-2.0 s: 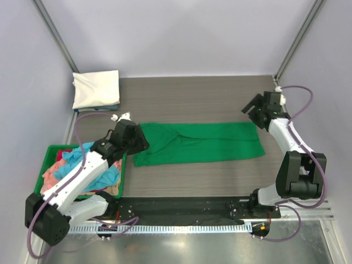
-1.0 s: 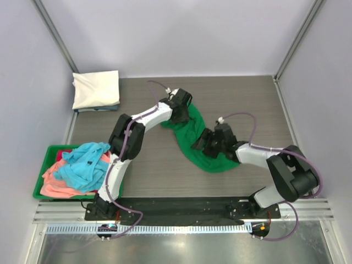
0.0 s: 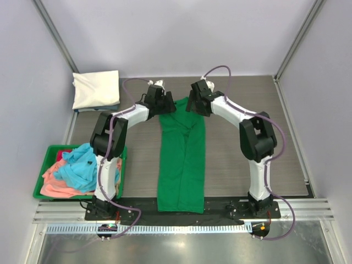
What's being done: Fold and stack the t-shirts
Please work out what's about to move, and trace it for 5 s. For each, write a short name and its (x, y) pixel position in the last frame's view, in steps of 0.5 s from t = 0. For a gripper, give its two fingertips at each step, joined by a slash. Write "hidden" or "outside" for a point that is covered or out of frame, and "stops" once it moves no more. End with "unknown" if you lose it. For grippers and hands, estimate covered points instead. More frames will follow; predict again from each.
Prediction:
green t-shirt: (182, 156) (182, 156) (188, 132) (189, 128) (189, 127) (189, 127) (189, 127) (189, 128) (189, 124) (188, 111) (188, 110)
robot's left gripper: (167, 110)/(176, 109) (166, 104)/(175, 103) (166, 105)/(175, 104) (166, 110)/(175, 109) (169, 143)/(179, 141) (162, 170)/(173, 168) (164, 174)/(172, 171) (171, 172)/(172, 172) (175, 160)/(175, 160) (166, 116)/(166, 116) (169, 107)/(169, 107)
robot's right gripper: (189, 111)/(201, 114) (181, 107)/(191, 109) (190, 84)/(197, 90) (186, 83)/(196, 89) (212, 124)/(224, 130) (209, 168)/(219, 172) (207, 171)/(213, 174) (208, 173)/(209, 173) (212, 161)/(213, 161) (210, 114)/(210, 114) (209, 108)/(209, 108)

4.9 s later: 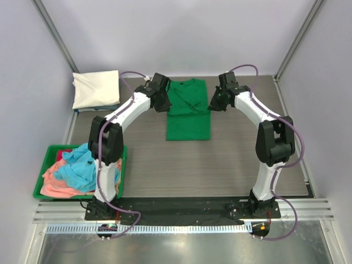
green t-shirt: (188, 110) (188, 109) (187, 109) (187, 109) (186, 112) (185, 113) (185, 113) (185, 113) (185, 113) (185, 113) (189, 119)
robot's left gripper: (168, 110)/(168, 110) (165, 102)/(169, 100) (164, 122)/(169, 120) (175, 138)/(179, 136) (171, 141)/(177, 139) (161, 137)/(170, 134) (159, 148)/(167, 145) (159, 145)/(163, 142) (161, 142)/(165, 140) (163, 141)/(164, 140) (168, 146)/(168, 145)
robot's right gripper: (210, 109)/(210, 109) (204, 98)/(213, 103) (203, 107)/(211, 111) (185, 117)/(191, 119) (187, 86)/(193, 89) (201, 127)/(210, 130) (199, 142)/(206, 145) (198, 141)/(202, 143) (198, 140)/(203, 143) (201, 141)/(204, 143) (208, 149)/(208, 149)

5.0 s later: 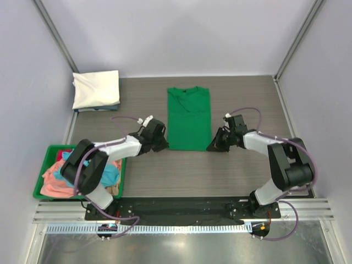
green t-shirt: (189, 119) (190, 141) (192, 138) (190, 136) (189, 134) (189, 134) (189, 134) (185, 132) (175, 127) (139, 111) (128, 106)
robot's left gripper: (168, 146)/(168, 146) (174, 168)/(174, 168) (170, 147)/(170, 147) (164, 127)/(164, 127) (163, 122)/(163, 122) (153, 117)/(164, 111) (161, 131)/(171, 125) (166, 125)/(172, 120) (164, 119)/(164, 119) (134, 93)/(135, 93) (123, 88)/(123, 88)
robot's right gripper: (208, 149)/(208, 149) (217, 156)/(217, 156) (218, 136)/(218, 136) (213, 119)/(213, 119) (208, 114)/(208, 114) (209, 102)/(220, 107) (211, 119)/(223, 124) (210, 124)/(222, 129) (209, 134)/(220, 139) (208, 132)/(218, 137) (207, 133)/(218, 138)

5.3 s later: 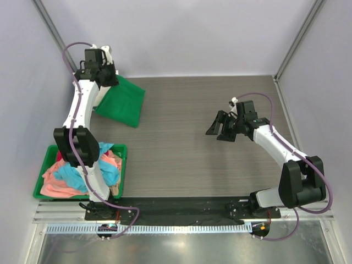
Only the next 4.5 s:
green t-shirt: (120, 102) (112, 87) (106, 81) (101, 79) (97, 81) (95, 89) stops
robot's left gripper: (118, 82)/(118, 82) (106, 68)/(107, 68) (98, 55)/(98, 55) (95, 63)/(95, 62) (85, 61)/(85, 61) (71, 82)/(85, 73) (62, 73)/(78, 62) (70, 100)/(87, 88) (97, 147)/(112, 136) (103, 145)/(118, 135)
robot's right gripper: (207, 133)/(217, 138) (206, 134)/(216, 138) (205, 135)/(215, 139) (204, 136)/(214, 141) (203, 140)/(214, 144) (202, 144)/(213, 148) (200, 144)/(211, 148) (195, 147)/(206, 149) (184, 154)/(195, 155) (181, 158)/(193, 158)

